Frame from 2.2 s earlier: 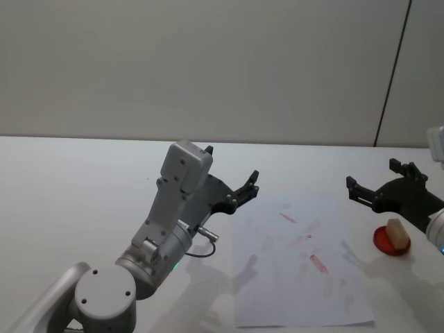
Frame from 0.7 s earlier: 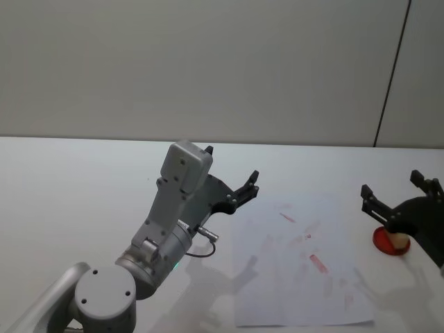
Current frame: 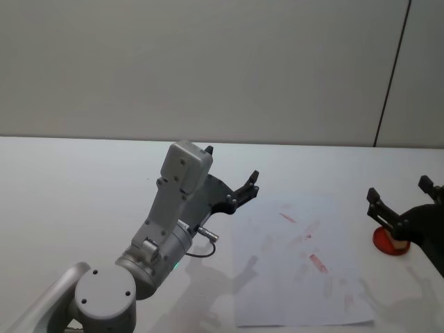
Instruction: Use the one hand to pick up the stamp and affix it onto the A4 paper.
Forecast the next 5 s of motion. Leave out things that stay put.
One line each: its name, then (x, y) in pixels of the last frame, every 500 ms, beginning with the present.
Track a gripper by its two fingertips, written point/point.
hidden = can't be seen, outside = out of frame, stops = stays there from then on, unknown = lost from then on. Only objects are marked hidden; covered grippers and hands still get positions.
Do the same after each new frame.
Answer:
robot's right gripper: (370, 193)/(419, 180) (375, 191)/(425, 182) (381, 198)/(430, 192) (387, 203)/(434, 201) (388, 209)/(434, 209) (387, 219)/(432, 220) (383, 221)/(427, 221) (379, 225)/(422, 225) (380, 225)/(415, 225) (389, 225)/(405, 225) (392, 225)/(402, 225)

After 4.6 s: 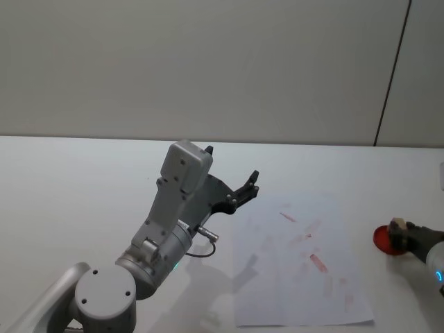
wooden stamp: (400, 234) (400, 234) (400, 236) (401, 229) (391, 203) (364, 194) (334, 193) (309, 210) (307, 225) (302, 238) (296, 250)
robot's right gripper: (391, 225)/(404, 225) (392, 225)/(402, 225) (392, 228)/(402, 227) (393, 224)/(403, 224) (385, 195)/(395, 193) (359, 183)/(368, 180) (328, 188)/(335, 183) (299, 208)/(305, 201) (300, 226)/(305, 218) (292, 232)/(297, 225) (285, 250)/(289, 242)

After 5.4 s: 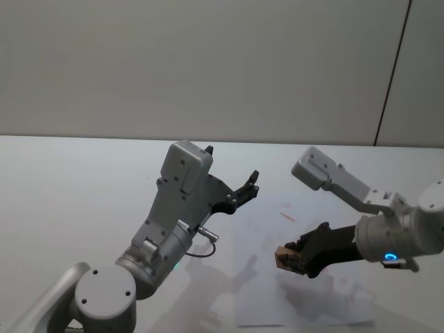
wooden stamp: (290, 260) (289, 267) (287, 274) (286, 278) (285, 280) (285, 283) (287, 286) (289, 289) (291, 291) (291, 293) (292, 295)
white A4 paper: (296, 259) (296, 259) (296, 259) (296, 259) (295, 260) (295, 261) (296, 264) (299, 266) stops
robot's right gripper: (282, 260)/(287, 252) (281, 270)/(285, 262) (280, 275)/(284, 267) (279, 277)/(283, 269) (277, 281)/(281, 273) (277, 283)/(281, 275) (279, 287)/(284, 279) (282, 289)/(287, 281) (283, 292)/(287, 283) (285, 295)/(289, 287) (285, 299)/(290, 291)

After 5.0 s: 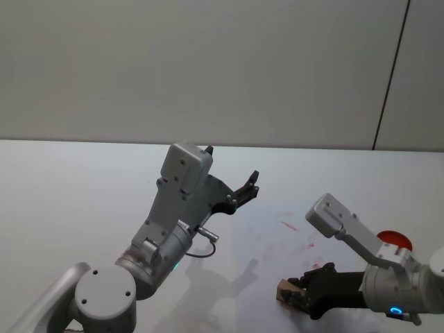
wooden stamp: (292, 295) (291, 285) (289, 275) (288, 250) (302, 235) (336, 225) (372, 216) (388, 214) (396, 221) (405, 227) (407, 231)
white A4 paper: (298, 269) (298, 262) (298, 255) stops
robot's right gripper: (285, 299)/(290, 291) (284, 297)/(289, 289) (282, 277)/(287, 270) (278, 247)/(283, 240) (292, 234)/(298, 228) (326, 222)/(334, 218) (369, 210)/(378, 206) (379, 209)/(388, 206) (390, 219)/(399, 216) (400, 223)/(409, 220) (400, 225)/(409, 222)

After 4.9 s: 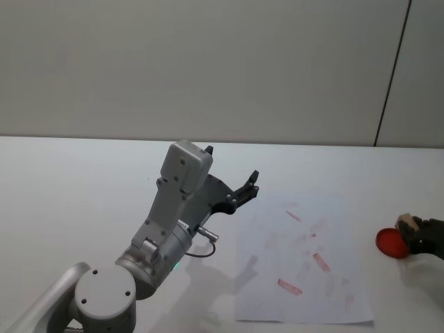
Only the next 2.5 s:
wooden stamp: (407, 229) (404, 241) stops
robot's right gripper: (400, 225)/(409, 221) (397, 226)/(409, 222) (387, 230)/(417, 219) (381, 227)/(420, 212) (370, 203)/(409, 187) (359, 182)/(398, 163)

